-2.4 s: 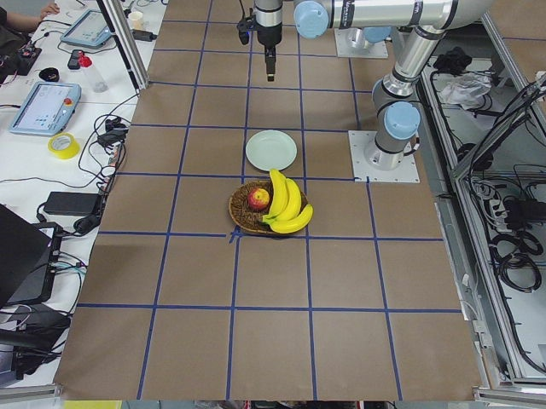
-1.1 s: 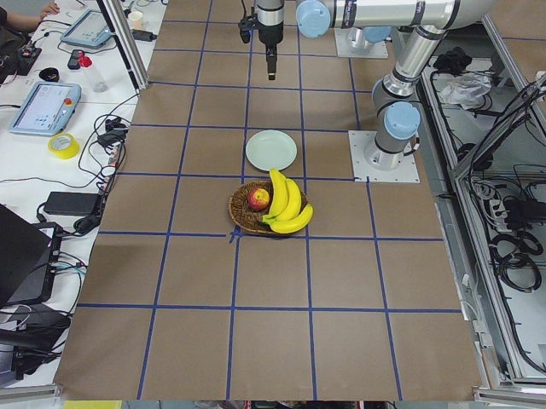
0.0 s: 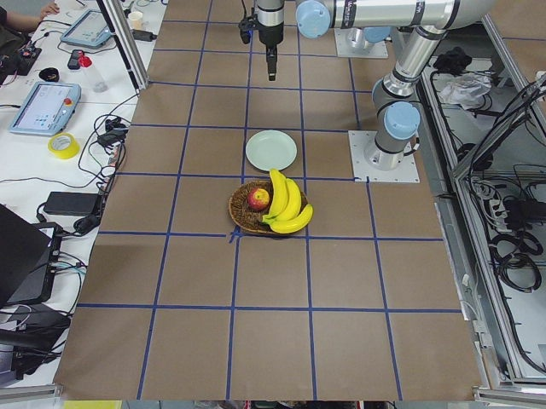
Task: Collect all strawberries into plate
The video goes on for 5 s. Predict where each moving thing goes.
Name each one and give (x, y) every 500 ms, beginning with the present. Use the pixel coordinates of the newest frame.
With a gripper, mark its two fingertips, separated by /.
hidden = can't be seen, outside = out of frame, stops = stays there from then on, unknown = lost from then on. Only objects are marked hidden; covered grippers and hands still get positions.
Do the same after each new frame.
robot's right gripper: (262, 8)/outside (267, 33)/(271, 21) (268, 47)/(274, 36) (267, 52)/(273, 42) (271, 52)/(274, 48) (268, 53)/(270, 49) (265, 74)/(266, 70) (269, 96)/(270, 92) (272, 105)/(273, 100) (265, 93)/(268, 84) (256, 64)/(259, 55)

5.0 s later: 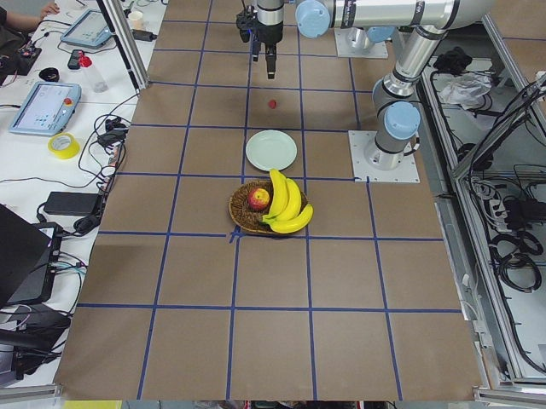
robot's right gripper: (256, 63)/(259, 53) (253, 48)/(255, 37) (259, 44)/(260, 33) (266, 47)/(267, 37) (268, 47)/(268, 41) (266, 47)/(267, 43) (263, 63)/(265, 59) (266, 82)/(268, 79) (267, 93)/(269, 90) (266, 92)/(270, 86) (259, 71)/(263, 61)

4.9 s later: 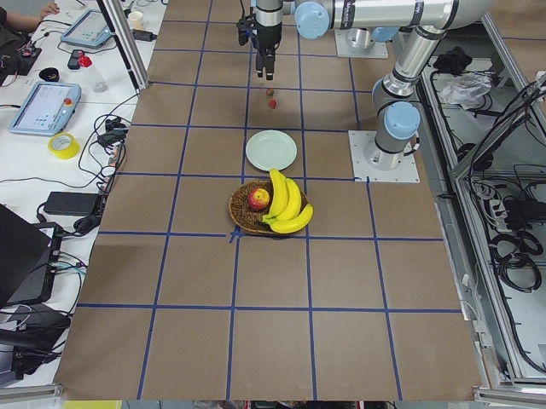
red strawberry: hidden hidden hidden hidden hidden hidden hidden hidden (255, 72) (260, 85) (268, 99)
robot's right gripper: (261, 78)/(265, 68) (255, 47)/(257, 36) (260, 33)/(261, 23) (267, 35)/(268, 26) (269, 39)/(270, 30) (269, 38)/(270, 34) (266, 35)/(267, 31) (260, 45)/(261, 41) (255, 65)/(257, 63) (256, 89)/(258, 86) (263, 105)/(264, 102)

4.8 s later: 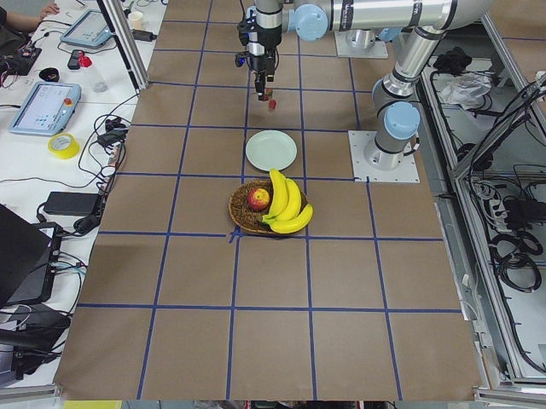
red strawberry: (264, 96) (272, 102) (280, 108) (284, 111) stops
robot's left gripper: (270, 82)/(270, 65) (271, 82)/(270, 65) (270, 81)/(270, 65) (270, 81)/(269, 64) (270, 83)/(269, 66) (274, 89)/(273, 72) (279, 90)/(278, 72) (282, 100)/(281, 82) (288, 108)/(287, 91) (289, 116)/(287, 100) (291, 116)/(289, 102)
robot's right gripper: (261, 100)/(262, 97) (263, 107)/(265, 104) (263, 106)/(265, 98) (263, 84)/(265, 74) (253, 32)/(255, 21) outside outside outside outside stops

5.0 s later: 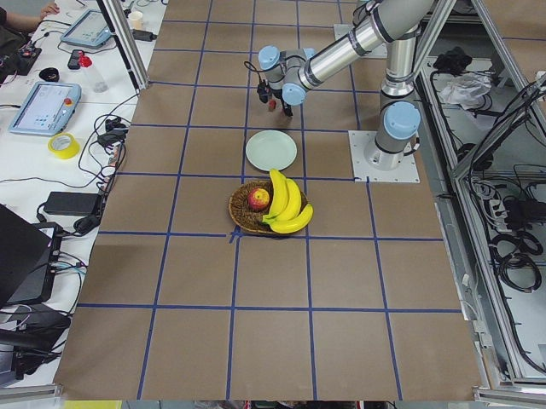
red strawberry: (287, 110) (282, 108) (275, 113) (262, 131) (270, 149) (277, 162) stops
robot's left gripper: (291, 116)/(289, 102) (286, 109)/(285, 104) (278, 113)/(278, 108) (264, 134)/(264, 128) (262, 153)/(262, 147) (262, 153)/(262, 136) (263, 124)/(259, 107) (271, 107)/(262, 92) (278, 109)/(268, 95) (278, 110)/(270, 99) (275, 108)/(270, 103)

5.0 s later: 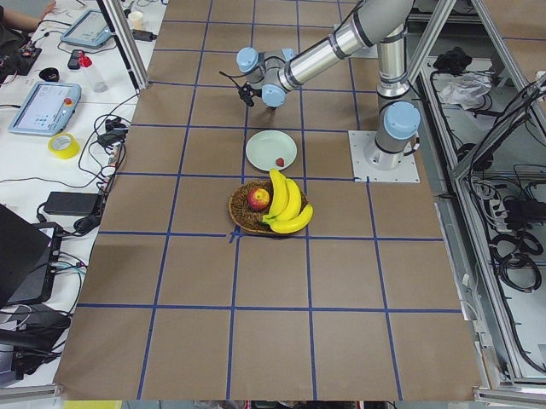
red strawberry: hidden (263, 107) (267, 116) (275, 131) (281, 146) (281, 143) (280, 141) stops
robot's left gripper: (274, 108)/(270, 103) (266, 109)/(262, 103) (262, 116)/(261, 111) (265, 141)/(265, 135) (268, 151)/(269, 139) (264, 123)/(260, 107) (266, 96)/(255, 82) (271, 93)/(257, 82) (273, 96)/(260, 87) (274, 96)/(263, 89) (268, 95)/(263, 91)

